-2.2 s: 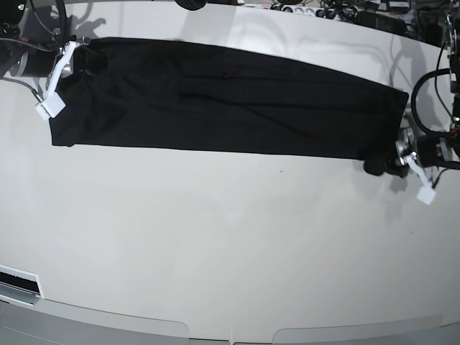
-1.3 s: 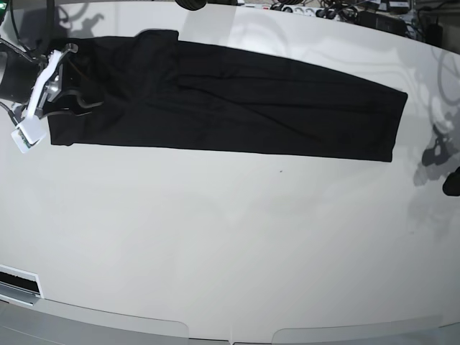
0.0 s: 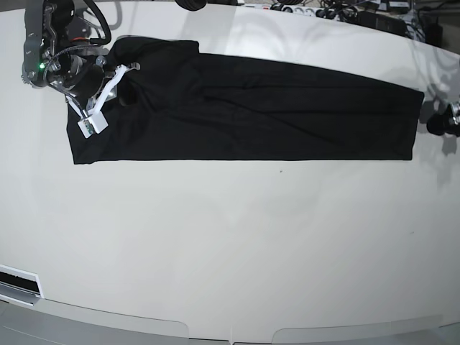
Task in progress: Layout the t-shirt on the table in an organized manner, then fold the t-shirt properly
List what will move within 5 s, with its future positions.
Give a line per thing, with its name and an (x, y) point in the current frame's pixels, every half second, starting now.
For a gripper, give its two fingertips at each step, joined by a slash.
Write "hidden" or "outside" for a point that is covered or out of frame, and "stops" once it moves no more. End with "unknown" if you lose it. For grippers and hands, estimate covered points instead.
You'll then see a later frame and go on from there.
black t-shirt: (233, 109) (233, 108) (232, 108) (232, 108) (232, 108) (232, 108) (232, 108) (232, 108) (236, 110) (241, 109) (224, 107)
robot's left gripper: (445, 127)/(434, 131) (426, 126)/(414, 128) (425, 125)/(414, 127) (429, 121)/(418, 124) (433, 124)/(423, 127) (428, 123)/(417, 125) (416, 120)/(405, 123) (409, 117)/(403, 118) (416, 128)/(415, 129) (416, 134)/(415, 134) (377, 150)/(376, 149)
robot's right gripper: (139, 89)/(139, 89) (139, 89)/(138, 90) (139, 88)/(138, 89) (139, 88)/(138, 89) (139, 90)/(138, 91) (139, 91)/(138, 91) (139, 91)/(138, 91) (139, 91)/(138, 91) (139, 92)/(138, 92) (138, 104)/(138, 104) (139, 104)/(138, 105)

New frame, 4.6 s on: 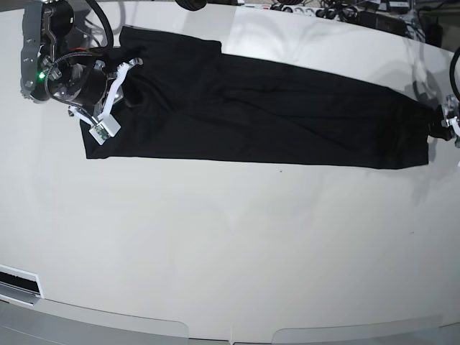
black t-shirt: (241, 109) (219, 107) (207, 106) (202, 105) (202, 105) (202, 105) (202, 105) (203, 105) (204, 107) (140, 122) (148, 118)
robot's left gripper: (415, 133)/(414, 133) (357, 150)/(355, 149) (287, 129)/(286, 127) (285, 139)/(276, 127) (303, 150)/(303, 150) (397, 175)/(397, 175) (401, 163)/(401, 162) stops
robot's right gripper: (138, 104)/(138, 104) (139, 104)/(138, 105) (139, 104)/(138, 105) (139, 104)/(138, 105) (135, 135)/(134, 136) (68, 123)/(40, 123) (95, 109)/(78, 102) (115, 109)/(103, 102) (117, 116)/(115, 116) (50, 139)/(47, 141) (155, 132)/(152, 135)

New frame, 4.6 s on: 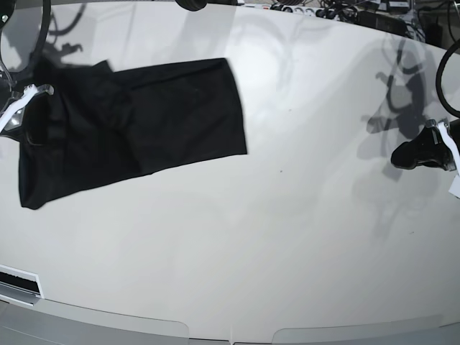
black t-shirt: (124, 126) (154, 116) (185, 106) (203, 101) (203, 101) (203, 101) (203, 101) (203, 101) (219, 96) (224, 95) (223, 94)
robot's left gripper: (402, 163)/(401, 163) (402, 163)/(401, 163) (401, 166)/(401, 166) (360, 141)/(360, 140) (272, 91)/(272, 90) (397, 184)/(396, 184) (414, 164)/(414, 164) (408, 154)/(408, 154) (408, 156)/(408, 156) (401, 153)/(400, 153) (300, 95)/(299, 95)
robot's right gripper: (48, 144)/(45, 146) (182, 127)/(178, 130) (274, 103)/(241, 140) (200, 168)/(199, 169) (199, 158)/(199, 158) (232, 140)/(231, 141) (289, 132)/(288, 133) (268, 173)/(267, 174) (312, 115)/(311, 116) (300, 165)/(300, 166) (220, 200)/(219, 201)

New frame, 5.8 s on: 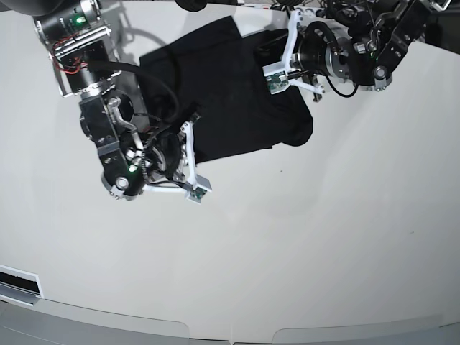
black t-shirt: (223, 92) (230, 85) (238, 88) (238, 88) (238, 88) (238, 88) (229, 128) (215, 132) stops
robot's left gripper: (272, 64)/(271, 63) (306, 153)/(306, 152) (308, 204)/(307, 204) (283, 107)/(283, 106) (291, 46)/(291, 45) (293, 50)/(293, 49) (292, 134)/(292, 134) (282, 171)/(281, 171) (303, 186)/(302, 186) (319, 164)/(319, 164) (295, 169)/(294, 169)
robot's right gripper: (193, 150)/(192, 151) (198, 120)/(197, 121) (180, 143)/(179, 144) (176, 143)/(175, 144) (182, 137)/(181, 138) (174, 125)/(173, 126) (177, 111)/(176, 112) (177, 105)/(176, 106) (166, 98)/(158, 103) (183, 88)/(165, 97) (184, 83)/(166, 93)

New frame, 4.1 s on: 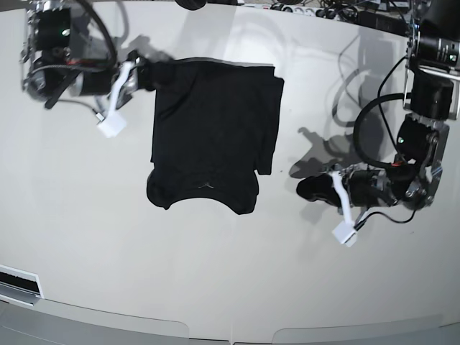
black t-shirt: (213, 133) (212, 133) (212, 133) (212, 133) (212, 131) (211, 130) (209, 128) (205, 126) stops
robot's left gripper: (309, 192)/(309, 192) (317, 155)/(317, 154) (276, 172)/(276, 172) (224, 128)/(224, 128) (228, 118)/(228, 118) (229, 118)/(229, 117) (224, 132)/(224, 131) (224, 131)/(224, 131) (221, 132)/(221, 132) (221, 133)/(220, 132) (225, 128)/(225, 128)
robot's right gripper: (176, 79)/(166, 86) (184, 86)/(166, 96) (184, 83)/(166, 92) (186, 78)/(170, 86) (176, 71)/(175, 72) (169, 70)/(168, 71) (146, 108)/(145, 109) (154, 78)/(153, 78) (158, 86)/(157, 86) (159, 74)/(140, 84) (121, 107)/(121, 107)

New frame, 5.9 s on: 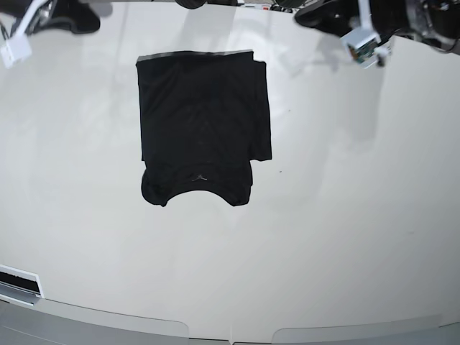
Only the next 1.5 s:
robot's left gripper: (310, 22)/(310, 21) outside outside (315, 7)/(315, 7)
robot's right gripper: (99, 28)/(99, 29) outside outside outside

